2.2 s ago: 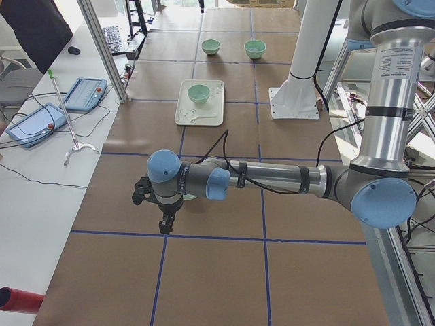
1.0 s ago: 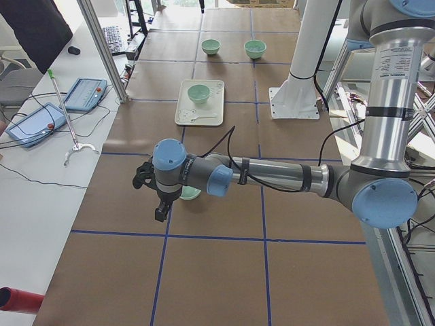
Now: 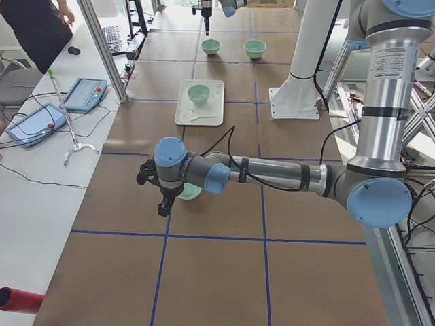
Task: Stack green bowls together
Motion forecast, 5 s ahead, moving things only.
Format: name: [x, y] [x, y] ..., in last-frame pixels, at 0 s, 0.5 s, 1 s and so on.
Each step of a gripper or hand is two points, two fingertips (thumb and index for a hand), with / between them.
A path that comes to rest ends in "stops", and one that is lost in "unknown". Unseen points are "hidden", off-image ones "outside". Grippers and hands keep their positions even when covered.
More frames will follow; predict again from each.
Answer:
green bowl: [211, 47] [211, 47] [210, 47] [210, 47] [206, 46] [202, 46] [199, 47] [197, 49] [198, 56] [199, 66] [201, 76]
green bowl: [188, 190] [188, 190] [188, 190] [188, 190] [188, 190] [188, 190] [189, 189] [190, 188] [188, 174] [182, 156] [177, 137]
left gripper: [162, 217]/[164, 213] [162, 216]/[164, 212] [162, 215]/[164, 212] [162, 215]/[164, 212] [165, 212]/[167, 209] [170, 210]/[172, 206] [176, 207]/[178, 204] [180, 202]/[182, 199] [176, 188]/[177, 185] [171, 170]/[172, 167] [166, 151]/[168, 149]
right gripper: [207, 35]/[207, 33] [209, 41]/[209, 39] [210, 43]/[210, 41] [209, 42]/[209, 41] [207, 42]/[207, 40] [204, 42]/[204, 40] [201, 43]/[201, 41] [199, 45]/[199, 43] [200, 52]/[200, 50] [202, 61]/[202, 60] [204, 70]/[204, 69]
human hand: [64, 23]/[71, 26] [69, 28]/[74, 32] stops

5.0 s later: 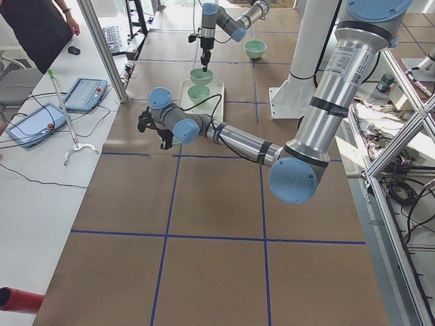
green bowl: [201, 77] [200, 82] [199, 86] [199, 90] stops
green bowl: [177, 135] [178, 134] [178, 133] [179, 133] [181, 126] [185, 112] [189, 97] [193, 89] [195, 87] stops
left gripper: [166, 149]/[167, 147] [166, 148]/[168, 146] [167, 147]/[168, 145] [168, 146]/[169, 144] [172, 139]/[173, 137] [181, 123]/[181, 121] [190, 107]/[190, 105] [196, 97]/[196, 95] stops
right gripper: [205, 71]/[205, 70] [204, 77]/[204, 75] [202, 80]/[202, 79] [201, 82]/[201, 80] [200, 78]/[200, 76] [198, 67]/[198, 65] [197, 55]/[197, 53] [196, 47]/[196, 45] [198, 43]/[198, 41] stops

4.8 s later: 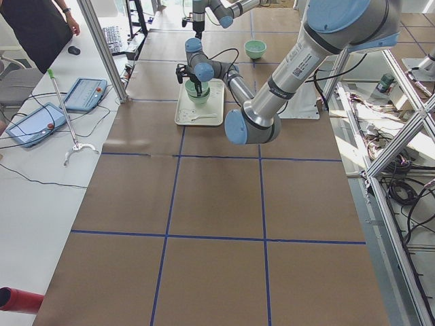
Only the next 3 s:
left gripper: [199, 96]/[199, 94] [196, 99]/[196, 96] [183, 127]/[184, 123] [166, 169]/[168, 166] [148, 211]/[152, 208] [160, 228]/[163, 225] [175, 242]/[177, 239]
right gripper: [198, 42]/[198, 40] [198, 44]/[198, 42] [198, 38]/[198, 36] [198, 26]/[198, 24] [198, 15]/[198, 13] [200, 13]/[200, 12] [202, 13]/[202, 12]

